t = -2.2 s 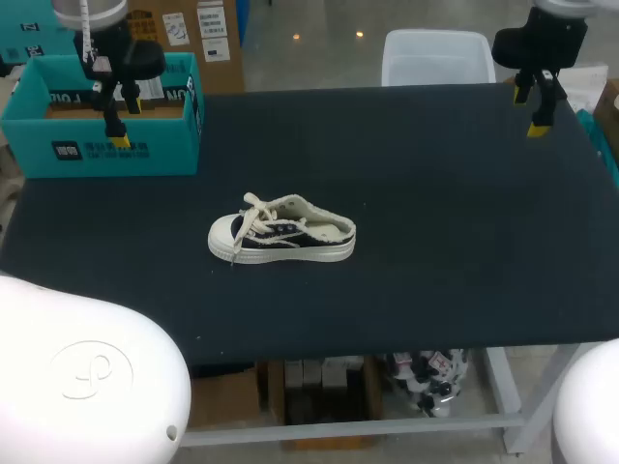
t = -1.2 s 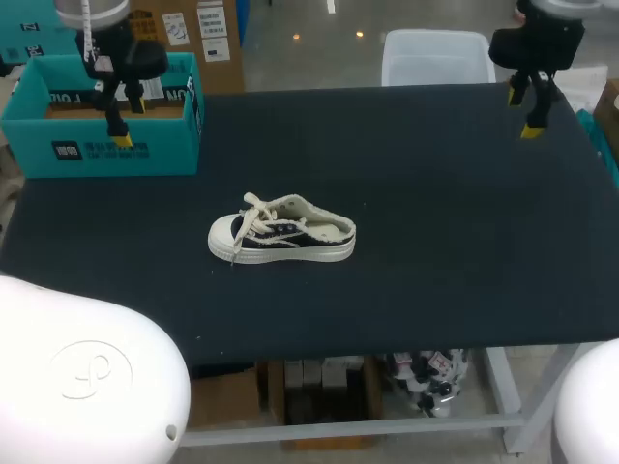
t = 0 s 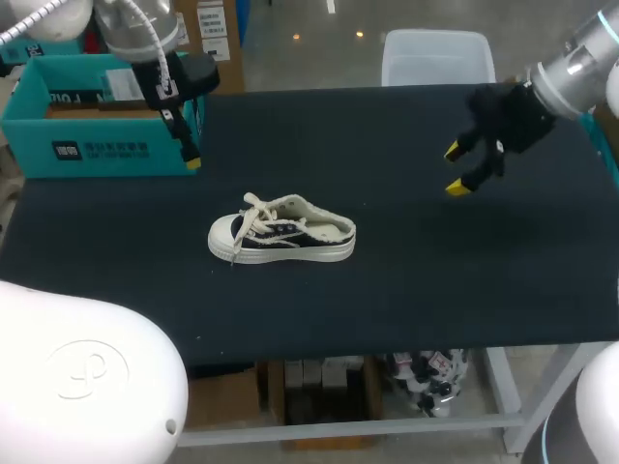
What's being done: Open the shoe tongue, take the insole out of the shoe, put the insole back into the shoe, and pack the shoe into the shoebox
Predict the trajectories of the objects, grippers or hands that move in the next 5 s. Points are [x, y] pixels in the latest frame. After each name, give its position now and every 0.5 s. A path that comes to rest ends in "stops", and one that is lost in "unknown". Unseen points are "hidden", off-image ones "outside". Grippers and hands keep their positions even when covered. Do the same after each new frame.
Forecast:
robot's left gripper: [186, 144] [189, 143] [210, 152] [221, 158] [229, 164] [238, 171] [249, 177] [253, 180] [255, 181] [259, 184] [281, 192]
robot's right gripper: [454, 170] [453, 169] [420, 195] [390, 215] [369, 224] [361, 225] [350, 232] [341, 238] [337, 240] stops

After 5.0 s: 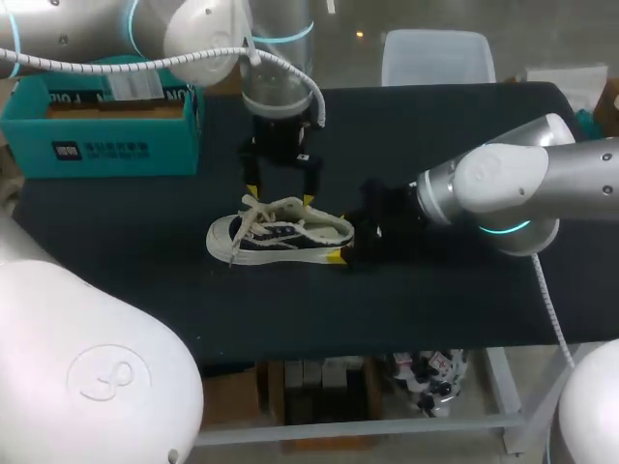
robot's left gripper: [281, 192] [293, 205] [298, 215] [295, 221] [285, 215] [256, 204] [221, 204] [211, 202] [243, 172] [276, 178] [284, 181]

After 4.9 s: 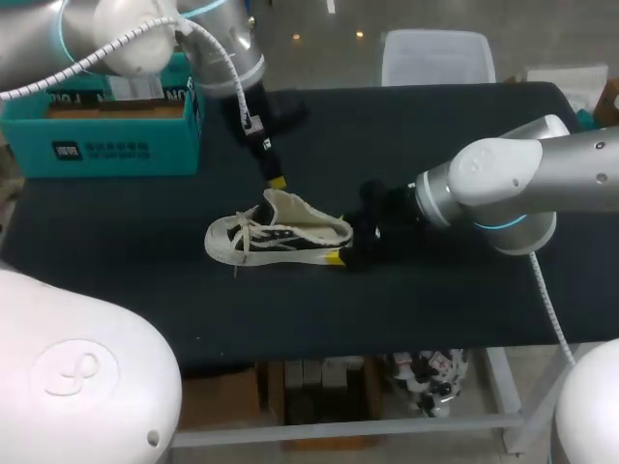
robot's left gripper: [279, 178] [292, 198] [294, 220] [287, 235] [278, 243] [280, 243] [282, 246] [283, 245] [281, 239] [284, 233] [286, 233]

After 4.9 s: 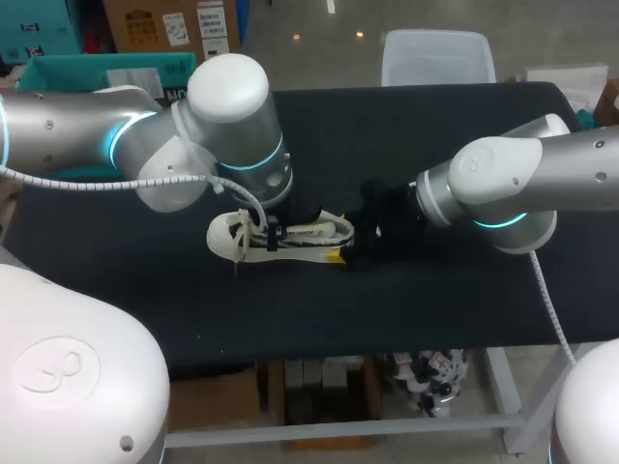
blue and white insole: [281, 234] [288, 230] [294, 215] [301, 197] [307, 182] [299, 169] [263, 165] [220, 163] [183, 168] [167, 175] [167, 179]
robot's left gripper: [285, 233] [290, 222] [290, 209] [296, 188] [300, 175] [288, 167] [257, 150] [211, 157] [166, 166] [153, 174] [151, 177]
robot's right gripper: [336, 240] [336, 241] [336, 241] [336, 241] [344, 238] [354, 209] [335, 182] [311, 177] [297, 191] [288, 197] [290, 199]

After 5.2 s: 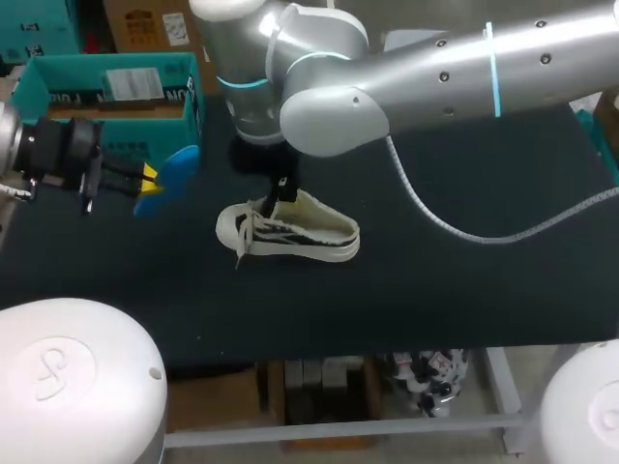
black and white canvas shoe: [287, 228] [301, 212] [309, 207] [312, 215] [316, 222] [318, 228] stops
blue and white insole: [168, 181] [191, 186] [209, 187] [217, 195] [225, 204] [232, 211] [239, 218] [253, 228] [267, 236] [272, 238] [278, 239]
robot's left gripper: [155, 181] [179, 183] [195, 181] [208, 189] [215, 196] [218, 203] [228, 210] [235, 217] [255, 229] [258, 231] [265, 232]
robot's right gripper: [295, 196] [313, 182] [326, 181] [334, 195] [336, 206] [335, 206] [337, 200] [353, 197] [365, 190] [364, 196] [362, 220]

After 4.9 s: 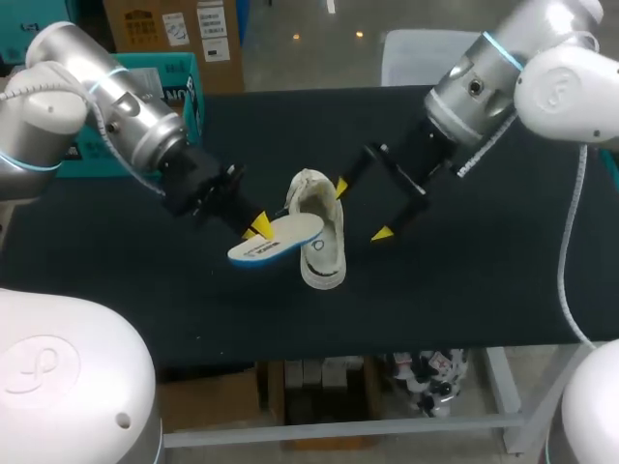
blue and white insole: [277, 240] [284, 237] [294, 235] [301, 233] [302, 232] stops
robot's left gripper: [264, 232] [272, 231] [283, 231] [291, 226] [291, 224] [290, 222] [292, 221] stops
robot's right gripper: [362, 216] [348, 225] [345, 230] [336, 227] [334, 228] [333, 226] [334, 226] [334, 226] [330, 229] stops

